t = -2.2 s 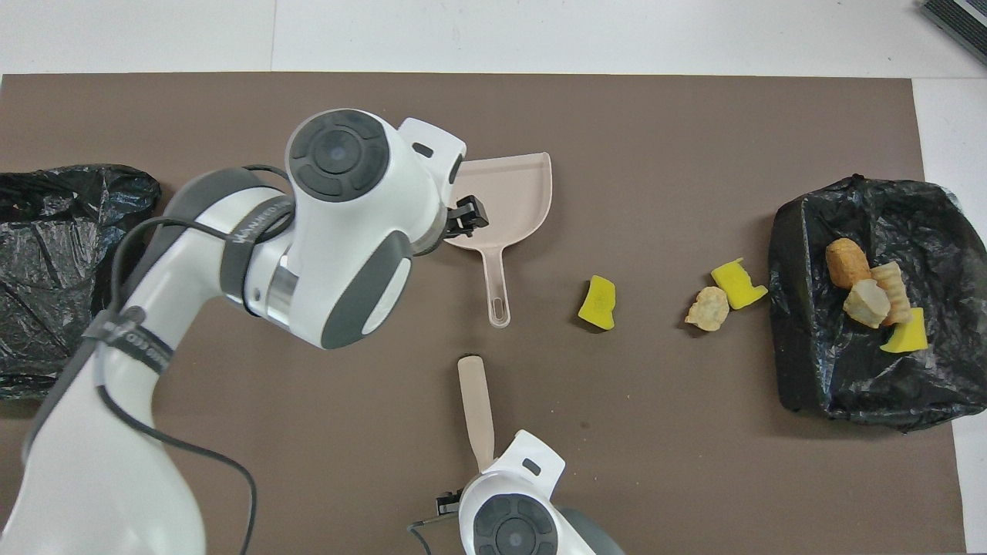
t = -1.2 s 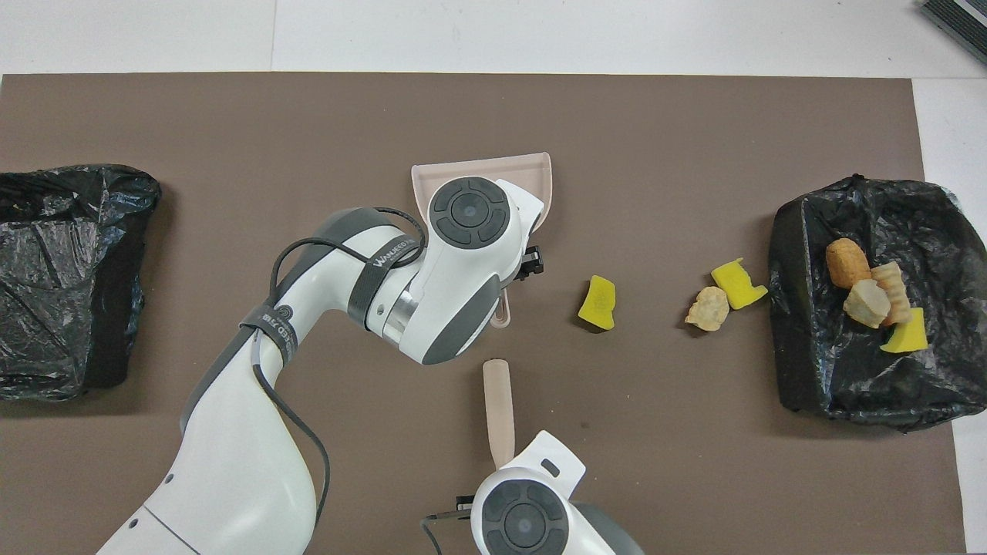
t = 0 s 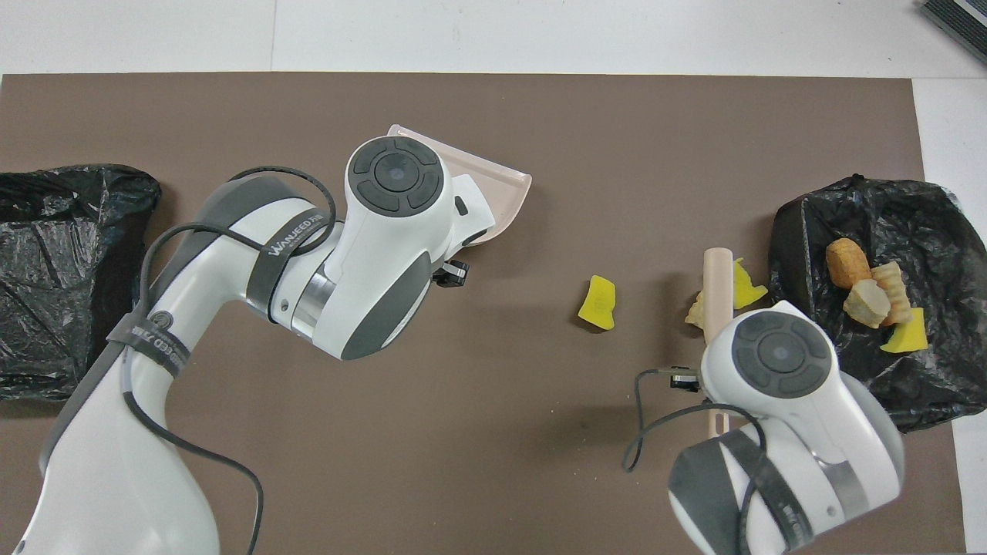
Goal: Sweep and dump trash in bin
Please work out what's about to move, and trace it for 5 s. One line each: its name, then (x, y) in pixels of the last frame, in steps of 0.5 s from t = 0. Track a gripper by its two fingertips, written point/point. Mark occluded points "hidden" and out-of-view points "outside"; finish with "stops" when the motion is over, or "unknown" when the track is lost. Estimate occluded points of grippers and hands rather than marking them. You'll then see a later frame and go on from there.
beige dustpan: (452, 202) (392, 246) (374, 284) (390, 302) (411, 316) (419, 321) (420, 317) (415, 303) (399, 270) (311, 224) (165, 225)
beige hand brush: (719, 339) (775, 310) (746, 316) (683, 320) (607, 321) (528, 330) (497, 331) (510, 324) (527, 348) (491, 415) (467, 457)
yellow sponge scrap: (597, 302) (597, 302) (597, 302) (594, 302) (551, 303) (477, 321) (435, 342) (421, 334) (411, 298) (329, 251) (187, 250)
yellow sponge scrap: (739, 282) (737, 282) (718, 285) (662, 288) (586, 289) (506, 299) (455, 306) (435, 291) (412, 251) (322, 202) (180, 200)
tan bread piece: (706, 308) (706, 308) (699, 315) (656, 324) (582, 327) (534, 327) hidden (475, 321) (462, 275) (384, 218) (247, 213)
robot's left gripper: (428, 276)/(407, 270) (318, 303)/(303, 286) (279, 330)/(270, 310) (300, 340)/(292, 320) (331, 362)/(324, 342) (343, 369)/(335, 350) (346, 370)/(337, 352) (355, 371)/(342, 355) (357, 345)/(339, 333) (266, 311)/(243, 302) (116, 315)/(90, 308)
robot's right gripper: (722, 387)/(704, 385) (786, 355)/(768, 355) (771, 356)/(755, 357) (707, 355)/(691, 357) (631, 361)/(616, 362) (542, 367)/(527, 368) (481, 389)/(465, 391) (531, 373)/(514, 373) (544, 401)/(526, 402) (504, 473)/(487, 475) (481, 509)/(464, 510)

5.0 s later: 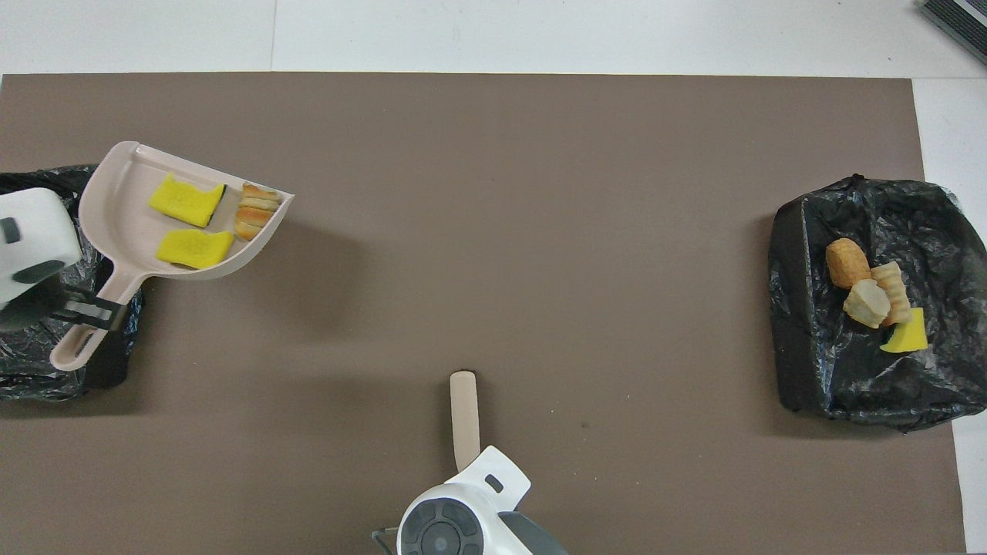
beige dustpan: (171, 224) (39, 250) (0, 285) hidden hidden hidden hidden (43, 249) (160, 220) (288, 195) (401, 193)
yellow sponge scrap: (194, 248) (33, 280) hidden hidden hidden (0, 315) (0, 322) (0, 322) (0, 322) hidden (0, 322)
yellow sponge scrap: (187, 199) (34, 227) hidden hidden (1, 252) (5, 257) (5, 257) hidden hidden hidden (5, 257)
tan bread piece: (254, 211) (90, 239) (0, 281) hidden (65, 270) (64, 260) (65, 262) (65, 262) (65, 262) hidden (65, 262)
robot's left gripper: (125, 315)/(99, 308) outside outside outside outside outside outside outside (76, 307)/(46, 295) (276, 286)/(249, 282) (395, 286)/(370, 282)
robot's right gripper: (481, 509)/(464, 510) (499, 503)/(451, 506) (536, 448)/(469, 453) (622, 362)/(550, 378) (753, 281)/(682, 307) (862, 249)/(785, 268) (955, 239)/(871, 248) (964, 260)/(874, 262) (960, 264)/(870, 266) (958, 266)/(869, 267) (947, 275)/(860, 271)

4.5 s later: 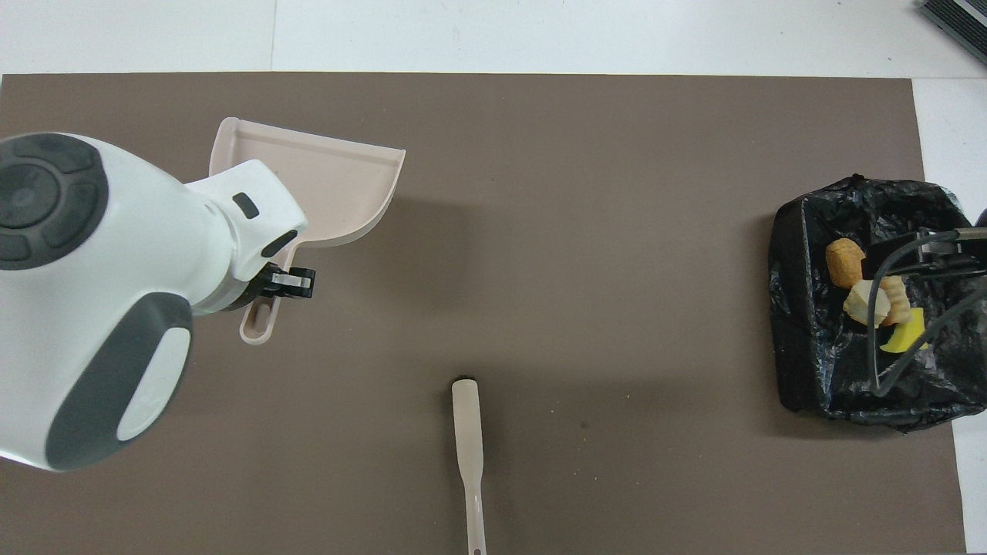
beige dustpan: (299, 193) (411, 193) (457, 203) (462, 207) (463, 213) stops
robot's left gripper: (288, 285)/(260, 282) (406, 287)/(382, 284) (462, 281)/(441, 280) (466, 276)/(446, 276) (469, 278)/(449, 279) (475, 279)/(447, 280) (471, 270)/(412, 276) (371, 272)/(306, 272) (268, 297)/(198, 296) (193, 297)/(121, 303) (137, 303)/(66, 308)

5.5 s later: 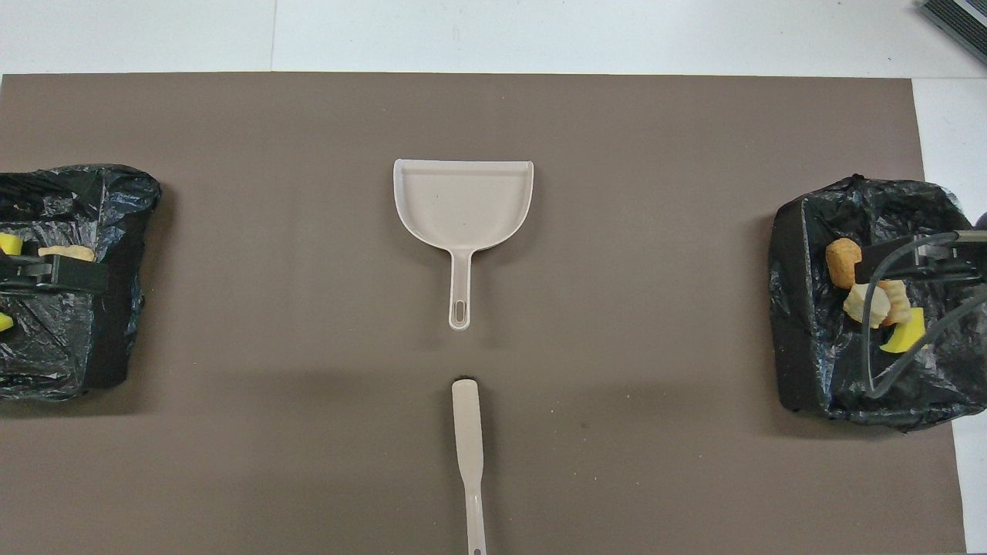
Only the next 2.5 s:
robot's left gripper: (108, 285)/(30, 289) (85, 294)/outside (58, 295)/outside (77, 313)/outside (73, 309)/outside (72, 300)/outside

